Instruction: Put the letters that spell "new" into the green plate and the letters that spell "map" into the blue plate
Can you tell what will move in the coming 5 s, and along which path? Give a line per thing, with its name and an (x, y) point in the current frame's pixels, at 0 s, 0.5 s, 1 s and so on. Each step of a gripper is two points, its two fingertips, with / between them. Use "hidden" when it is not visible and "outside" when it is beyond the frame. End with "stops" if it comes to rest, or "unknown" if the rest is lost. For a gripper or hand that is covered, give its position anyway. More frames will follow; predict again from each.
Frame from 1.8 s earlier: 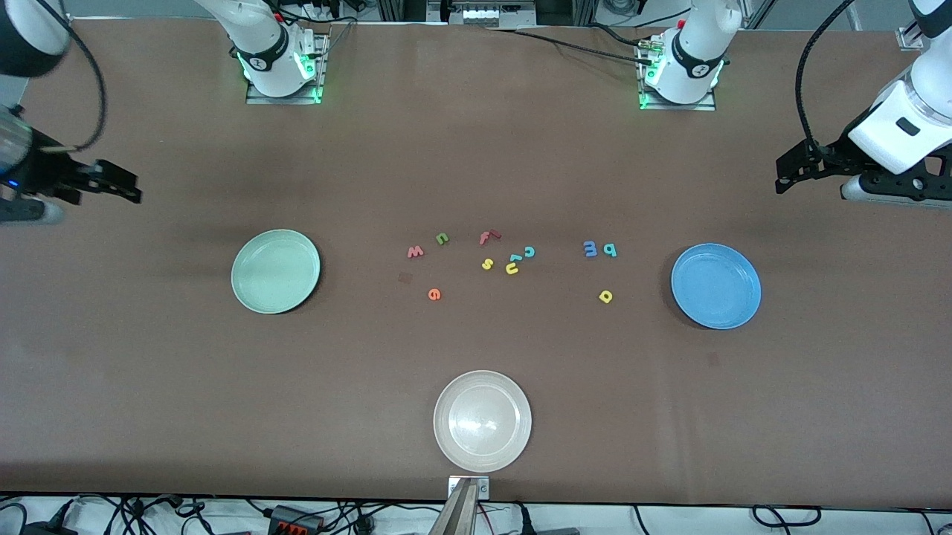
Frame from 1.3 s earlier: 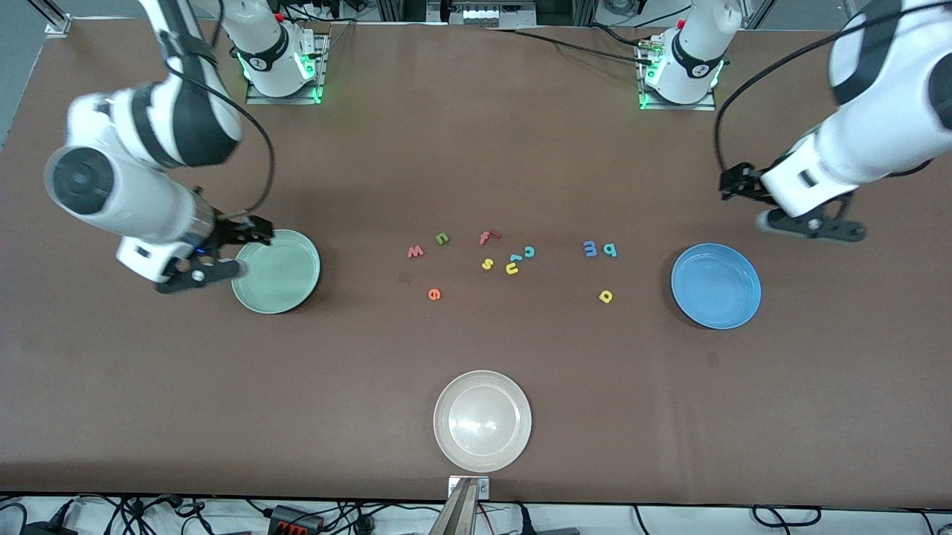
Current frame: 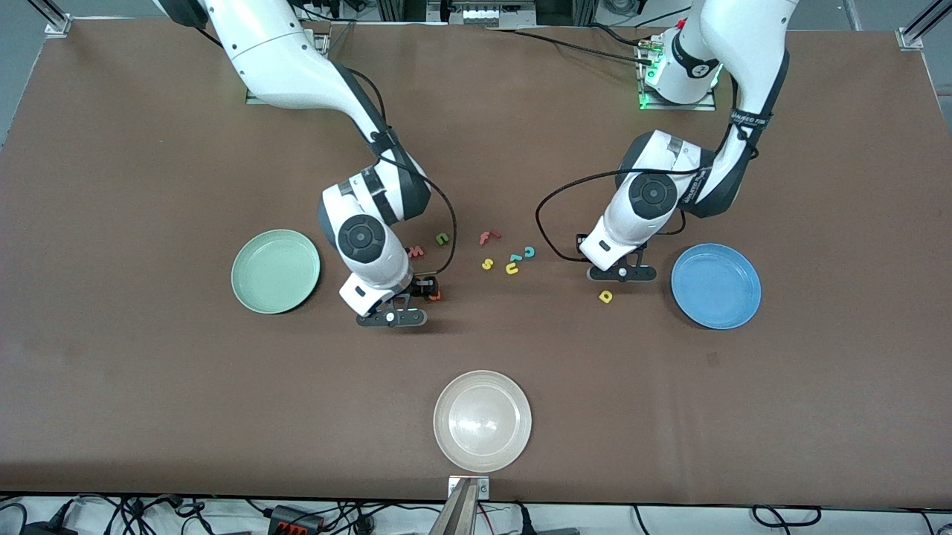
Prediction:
orange letter e: (434, 294) hidden hidden hidden hidden hidden hidden hidden (278, 275) stops
robot's left gripper: (588, 252)/(613, 253) (575, 253)/(598, 254) (578, 252)/(599, 253) (580, 251)/(598, 251) (582, 254)/(593, 254) (638, 257)/(651, 258) (711, 281)/(724, 283) (701, 284)/(726, 288) (725, 264)/(774, 272) (776, 227)/(832, 233) (781, 198)/(839, 204)
robot's right gripper: (390, 298)/(424, 296) (412, 297)/(442, 296) (421, 297)/(443, 296) (422, 301)/(434, 301) (322, 302)/(334, 303) (263, 279)/(274, 280) (263, 277)/(285, 277) (304, 275)/(346, 270) (386, 249)/(419, 241) (425, 249)/(446, 241) (429, 249)/(450, 241)

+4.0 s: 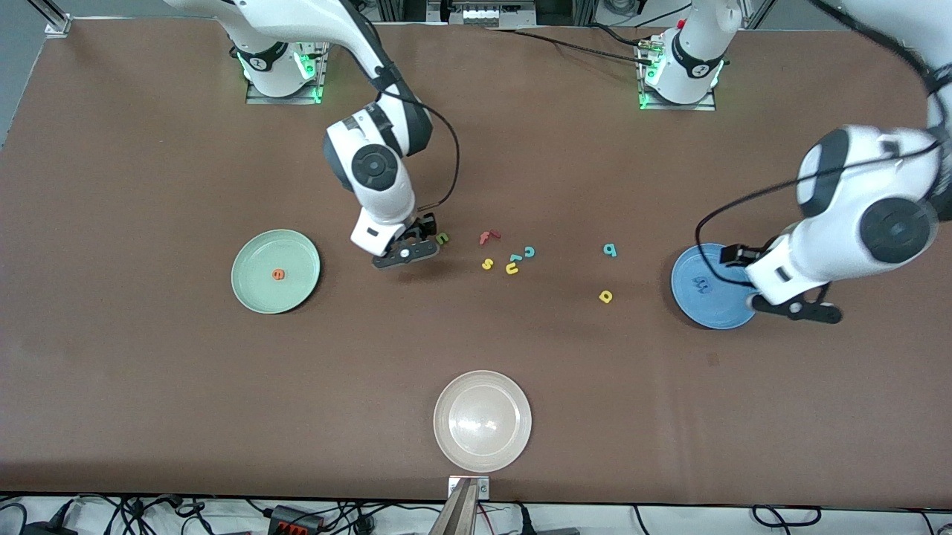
robot's left gripper: (730, 262)/(780, 270) (781, 224)/(838, 230) (780, 199)/(838, 204) (779, 195)/(836, 200) (777, 191)/(835, 196) stops
robot's right gripper: (391, 248)/(422, 240) (425, 249)/(446, 242) (429, 249)/(450, 241) (433, 245)/(454, 237) (439, 242)/(449, 239) (434, 246)/(445, 243) (353, 264)/(365, 263) (299, 263)/(311, 264) (281, 269)/(293, 270) (286, 274)/(300, 275) (264, 275)/(307, 276)

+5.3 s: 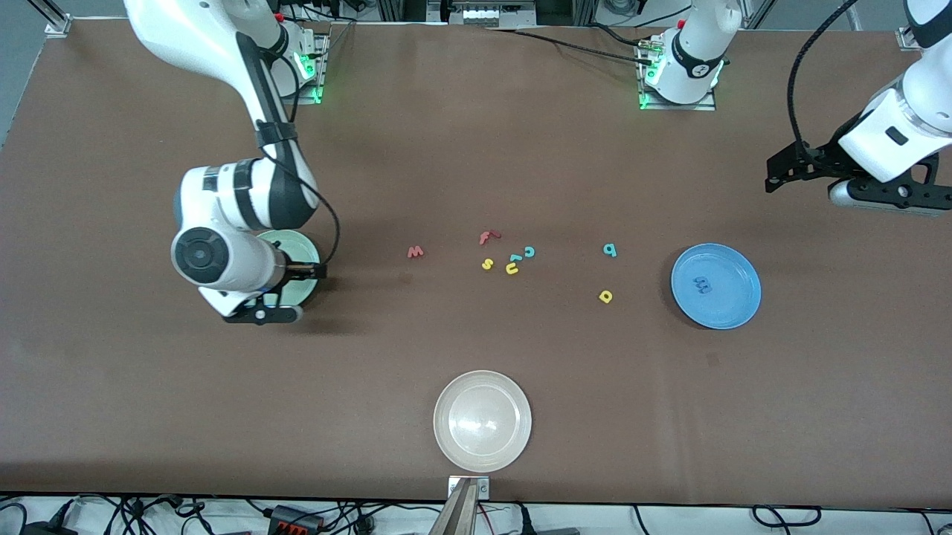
robot's left gripper: (769, 188)/(826, 194) (747, 190)/(803, 199) (683, 219)/(731, 231) (627, 267)/(668, 278) (587, 274)/(620, 296) (596, 282)/(625, 305) (599, 290)/(611, 300) (614, 290)/(624, 298) (686, 261)/(697, 267) (712, 257)/(725, 262) (694, 250)/(729, 266)
robot's right gripper: (271, 274)/(315, 274) (361, 252)/(402, 249) (357, 248)/(393, 264) (370, 243)/(398, 271) (396, 234)/(415, 267) (405, 238)/(417, 272) (409, 232)/(419, 266) (409, 233)/(417, 264) (411, 239)/(417, 262) stops

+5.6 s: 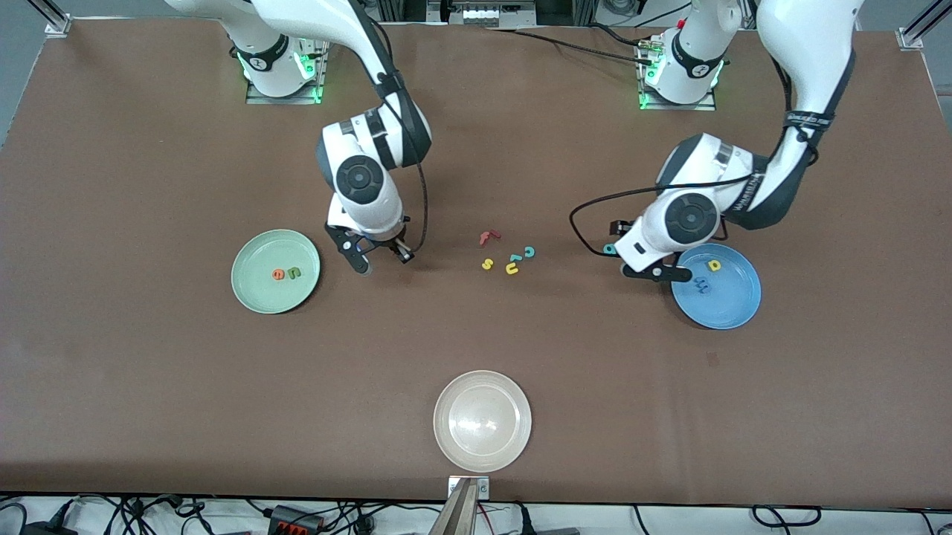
teal letter p: (610, 250) hidden hidden hidden hidden hidden hidden hidden (739, 287) stops
robot's left gripper: (621, 232)/(663, 234) (594, 240)/(631, 238) (592, 248)/(616, 248) (601, 251)/(612, 251) (630, 252)/(642, 253) (712, 275)/(724, 278) (724, 285)/(745, 292) (720, 271)/(766, 286) (737, 244)/(789, 261) (766, 221)/(825, 232) (787, 211)/(846, 213)
robot's right gripper: (390, 242)/(397, 251) (323, 242)/(333, 249) (264, 249)/(275, 253) (239, 261)/(250, 264) (234, 270)/(245, 272) (249, 272)/(260, 272) (248, 274)/(261, 275) (233, 276)/(271, 277) (230, 286)/(270, 286) (228, 284)/(269, 288) (150, 264)/(198, 270)

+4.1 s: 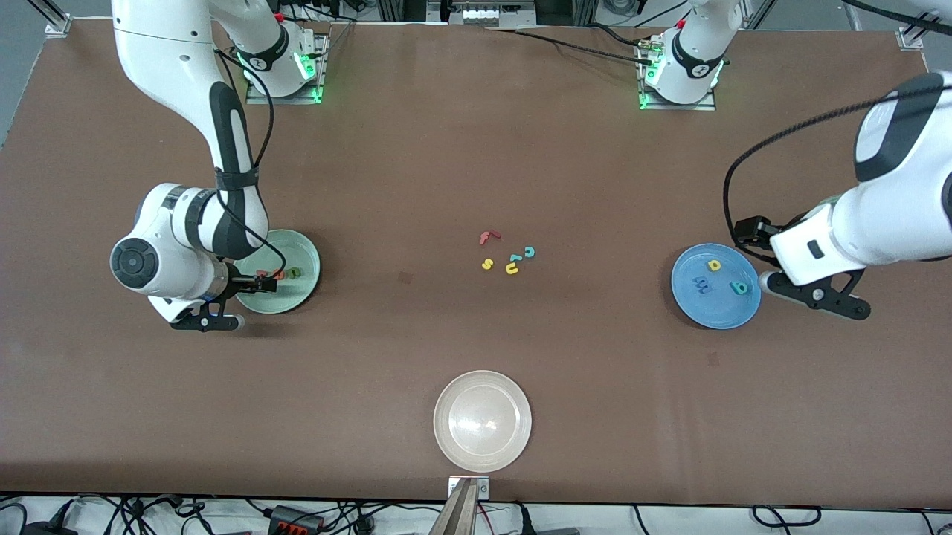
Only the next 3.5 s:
robot's left gripper: (740, 241)/(795, 259) (774, 218)/(833, 226) (779, 207)/(838, 210) (765, 199)/(823, 203) stops
robot's right gripper: (231, 287)/(270, 288) (221, 280)/(263, 283) (124, 259)/(175, 265) (43, 232)/(101, 243) (6, 207)/(67, 216) (25, 192)/(84, 199) (31, 176)/(89, 183) (31, 174)/(89, 181)

